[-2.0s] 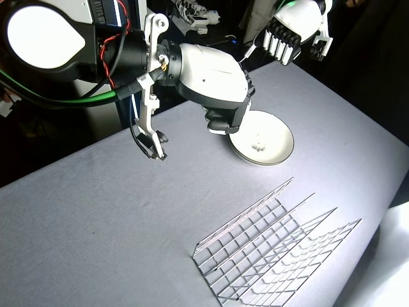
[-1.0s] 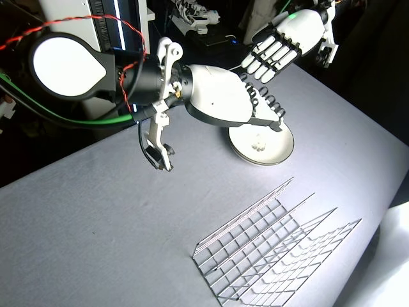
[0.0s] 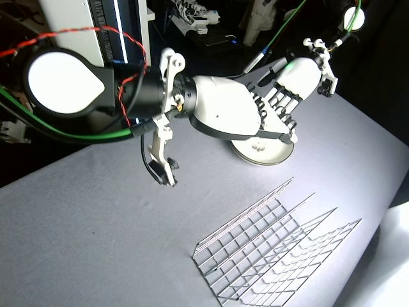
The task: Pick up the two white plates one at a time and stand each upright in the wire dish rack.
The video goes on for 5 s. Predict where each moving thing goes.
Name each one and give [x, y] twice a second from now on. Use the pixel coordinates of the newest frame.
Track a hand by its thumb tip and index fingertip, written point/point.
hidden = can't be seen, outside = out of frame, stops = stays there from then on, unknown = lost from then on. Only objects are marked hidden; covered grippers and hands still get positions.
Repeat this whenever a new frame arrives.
white plate: [261, 137] [261, 137] [260, 138] [258, 139] [256, 140] [252, 140] stops
left robot hand: [225, 116]/[280, 113] [214, 118]/[270, 106] [212, 122]/[267, 108] [210, 125]/[265, 111] [208, 132]/[264, 113] [209, 147]/[266, 117] [214, 148]/[264, 122] [217, 151]/[261, 127] [220, 152]/[257, 130] [225, 150]/[255, 132] [227, 149]/[254, 132]
right robot hand: [259, 84]/[261, 107] [265, 90]/[265, 117] [260, 93]/[261, 121] [255, 96]/[256, 125] [250, 100]/[251, 128] [245, 102]/[243, 130] stops

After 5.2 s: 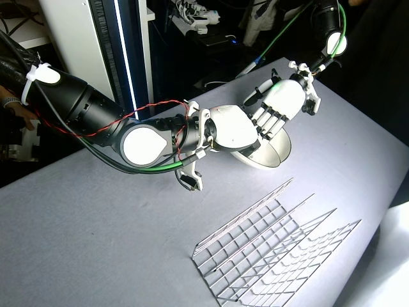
white plate: [249, 141] [249, 141] [249, 141] [250, 142] [250, 143] [249, 142] [248, 140] [248, 138] [250, 135] [257, 131] [271, 127]
left robot hand: [228, 148]/[254, 132] [228, 148]/[254, 131] [228, 147]/[255, 131] [227, 149]/[261, 132] [228, 152]/[266, 135] [232, 157]/[263, 137] [236, 152]/[259, 135] [239, 145]/[258, 132] [241, 138]/[264, 124] [247, 128]/[274, 113] [259, 118]/[288, 104]
right robot hand: [245, 104]/[243, 130] [245, 104]/[243, 130] [245, 104]/[243, 130] [245, 104]/[243, 130] [245, 104]/[243, 130] [245, 104]/[243, 130] [246, 102]/[246, 127] [254, 88]/[254, 118] [267, 70]/[272, 103] [279, 62]/[292, 94] [288, 65]/[304, 97]

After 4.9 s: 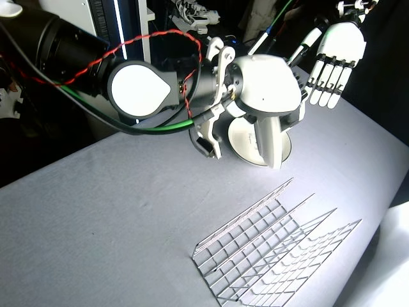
white plate: [268, 128] [280, 125] [291, 123] [304, 131] [319, 159] [319, 197] [298, 231] [280, 247] [267, 253] [260, 255] [262, 253]
left robot hand: [257, 119]/[286, 104] [269, 113]/[297, 103] [281, 106]/[309, 101] [296, 117]/[329, 116] [312, 146]/[348, 152] [313, 184]/[350, 196] [291, 219]/[328, 230] [273, 235]/[307, 245] [261, 241]/[293, 249] [255, 242]/[286, 250] [254, 236]/[297, 248]
right robot hand: [288, 66]/[304, 98] [288, 62]/[305, 96] [289, 58]/[305, 93] [279, 66]/[293, 103] [269, 75]/[281, 111] [262, 83]/[271, 117] [263, 84]/[270, 121] [263, 86]/[271, 123] [261, 89]/[268, 125] [258, 92]/[266, 127] [257, 94]/[265, 128]

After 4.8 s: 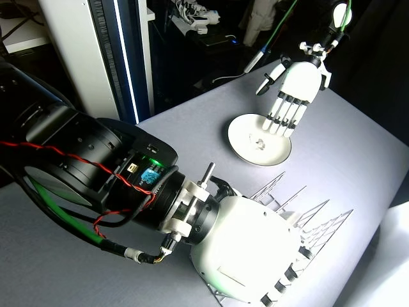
white plate: [259, 139] [259, 139] hidden [261, 141] [261, 141] [262, 140] [270, 138] stops
left robot hand: [257, 240]/[288, 248] [251, 230]/[312, 249] [275, 185]/[354, 182] [266, 142]/[348, 126] [242, 125]/[318, 97] [228, 138]/[293, 100] [227, 147]/[280, 106] [220, 150]/[268, 114] [226, 154]/[270, 122] [238, 157]/[275, 127] [244, 158]/[276, 131]

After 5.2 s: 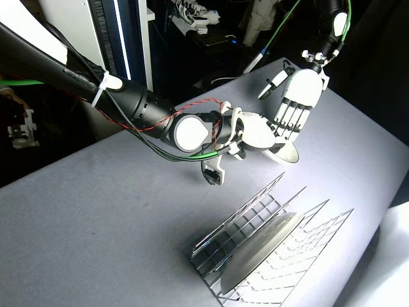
white plate: [272, 138] [271, 137] [270, 137] [267, 139] [268, 134] [273, 130] [280, 122] [285, 118] [295, 122] [301, 129] [308, 136]
left robot hand: [245, 157]/[277, 132] [255, 145]/[276, 130] [255, 145]/[276, 131] [253, 146]/[274, 132] [255, 135]/[281, 122] [261, 124]/[289, 109] [268, 114]/[296, 101] [275, 105]/[301, 99] [285, 107]/[312, 105] [291, 113]/[320, 114] [297, 119]/[328, 123]
right robot hand: [259, 98]/[269, 133] [259, 98]/[269, 133] [263, 96]/[275, 131] [280, 95]/[298, 132] [282, 94]/[300, 129] stops

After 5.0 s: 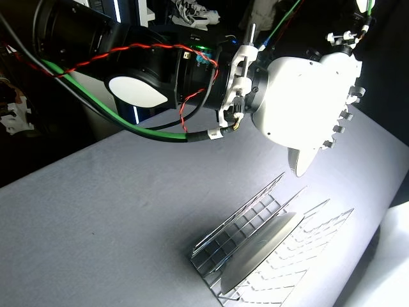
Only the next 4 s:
white plate: [262, 253] [262, 253] [262, 253] [262, 257] [261, 265] [262, 263] [258, 258] stops
white plate: [308, 136] [300, 160] [291, 179] [284, 189] [280, 198] stops
left robot hand: [297, 119]/[328, 123] [289, 145]/[318, 152] [280, 166]/[308, 175] [273, 177]/[299, 184] [268, 186]/[294, 193] [267, 179]/[311, 178] [268, 174]/[323, 160] [275, 144]/[349, 133] [243, 108]/[316, 89]
right robot hand: [285, 94]/[302, 129] [285, 95]/[301, 129] [285, 95]/[301, 129] [284, 95]/[300, 129] [283, 95]/[298, 129] [283, 95]/[298, 129] [282, 95]/[298, 129] [276, 85]/[292, 115] [272, 68]/[280, 106]

